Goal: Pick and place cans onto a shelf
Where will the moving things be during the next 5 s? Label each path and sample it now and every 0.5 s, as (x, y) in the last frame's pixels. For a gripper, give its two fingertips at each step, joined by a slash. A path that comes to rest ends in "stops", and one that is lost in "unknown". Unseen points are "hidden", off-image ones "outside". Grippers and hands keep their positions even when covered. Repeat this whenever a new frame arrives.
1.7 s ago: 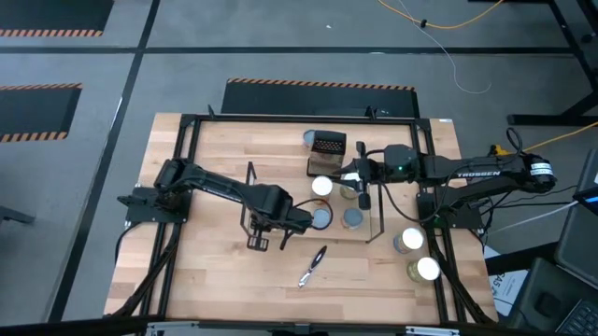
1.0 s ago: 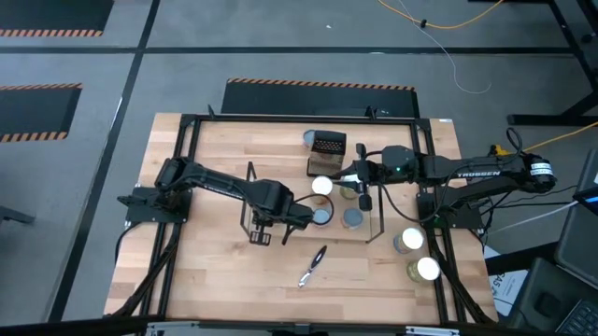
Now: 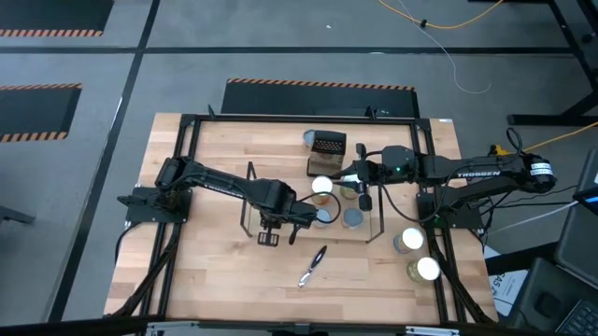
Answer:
robot's left gripper: (274, 216)/(273, 220) (278, 217)/(278, 221) (274, 226)/(274, 228) (268, 235)/(268, 235) (267, 224)/(267, 224) (269, 217)/(269, 218) (269, 216)/(269, 216) (269, 216)/(269, 216) (271, 209)/(272, 209) (268, 211)/(268, 211) (282, 226)/(282, 227)
robot's right gripper: (333, 183)/(333, 176) (333, 182)/(332, 175) (324, 181)/(324, 174) (295, 194)/(294, 187) (284, 200)/(284, 194) (286, 202)/(285, 196) (286, 212)/(285, 206) (287, 219)/(286, 212) (292, 220)/(290, 214) (293, 217)/(291, 211) (291, 193)/(291, 187)

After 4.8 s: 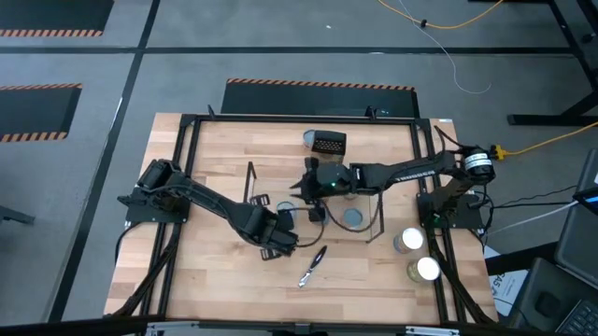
robot's left gripper: (272, 224)/(272, 224) (278, 223)/(278, 223) (271, 215)/(271, 215) (270, 212)/(270, 212) (268, 213)/(268, 214) (266, 220)/(267, 221) (279, 222)/(280, 227) (284, 218)/(285, 225) (283, 219)/(284, 225) (282, 216)/(283, 222) (286, 219)/(286, 220)
robot's right gripper: (290, 195)/(290, 188) (291, 201)/(290, 195) (292, 212)/(291, 206) (292, 214)/(291, 207) (292, 211)/(291, 204) (293, 210)/(292, 203) (306, 204)/(305, 197) (315, 203)/(313, 197) (336, 200)/(334, 194) (358, 192)/(356, 185) (368, 189)/(366, 181)

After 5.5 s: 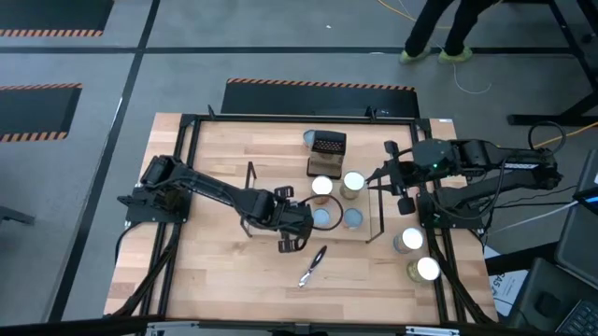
robot's left gripper: (298, 220)/(298, 221) (298, 221)/(298, 223) (299, 219)/(299, 224) (299, 209)/(299, 214) (284, 200)/(284, 203) (278, 193)/(279, 197) (279, 195)/(279, 199) (280, 200)/(280, 204) stops
robot's right gripper: (368, 189)/(366, 182) (368, 189)/(366, 182) (368, 189)/(366, 182) (367, 189)/(366, 181) (368, 190)/(366, 177) (393, 215)/(397, 207) (410, 264)/(418, 257) (412, 284)/(421, 277) (418, 282)/(427, 274) stops

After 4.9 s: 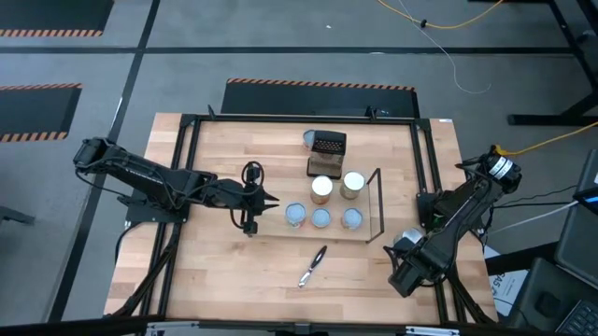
green can: (423, 270) (423, 270) (423, 270) hidden (360, 273) (335, 237) (305, 189) (292, 173) (293, 177) (295, 184) (294, 191)
robot's left gripper: (280, 201)/(280, 205) (280, 201)/(280, 205) (280, 201)/(280, 205) (280, 201)/(280, 205) (280, 201)/(280, 205) (280, 201)/(280, 205) (277, 194)/(277, 198) (260, 186)/(260, 190) stops
robot's right gripper: (416, 279)/(424, 273) (420, 276)/(421, 275) (422, 276)/(422, 276) (421, 289)/(421, 289) (395, 290)/(395, 289) (348, 237)/(348, 237) (321, 186)/(321, 186) (305, 168)/(305, 168) (309, 179)/(309, 179) (310, 183)/(310, 183) (307, 191)/(307, 191)

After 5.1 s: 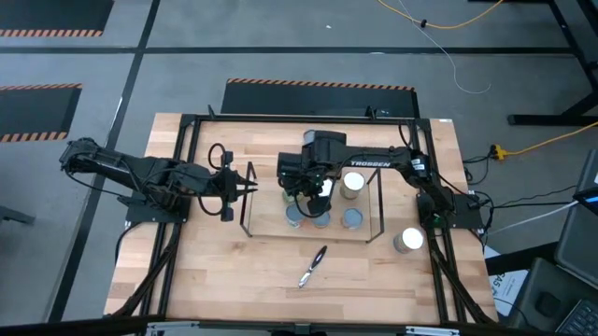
robot's right gripper: (307, 192)/(307, 192) (306, 192)/(306, 192) (305, 193)/(305, 192) (303, 193)/(303, 191) (302, 194)/(300, 190) (299, 190)/(297, 186) (291, 179)/(290, 174) (291, 181)/(290, 176) (290, 184)/(289, 180) (291, 182)/(291, 182) (300, 177)/(300, 176)

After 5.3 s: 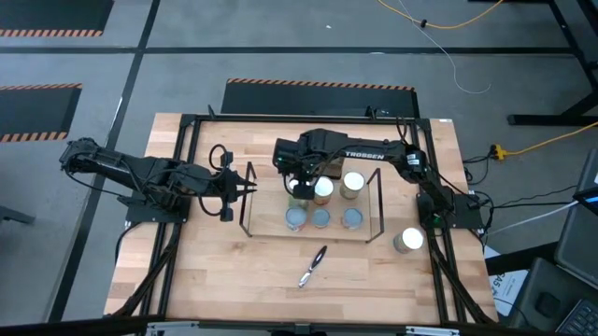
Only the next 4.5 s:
robot's right gripper: (300, 177)/(300, 177) (298, 172)/(298, 172) (299, 173)/(299, 173) (298, 174)/(298, 173) (298, 174)/(298, 173) (298, 174)/(298, 173) (298, 176)/(298, 170) (300, 172)/(301, 164) (317, 165)/(317, 157) (331, 153)/(332, 145)

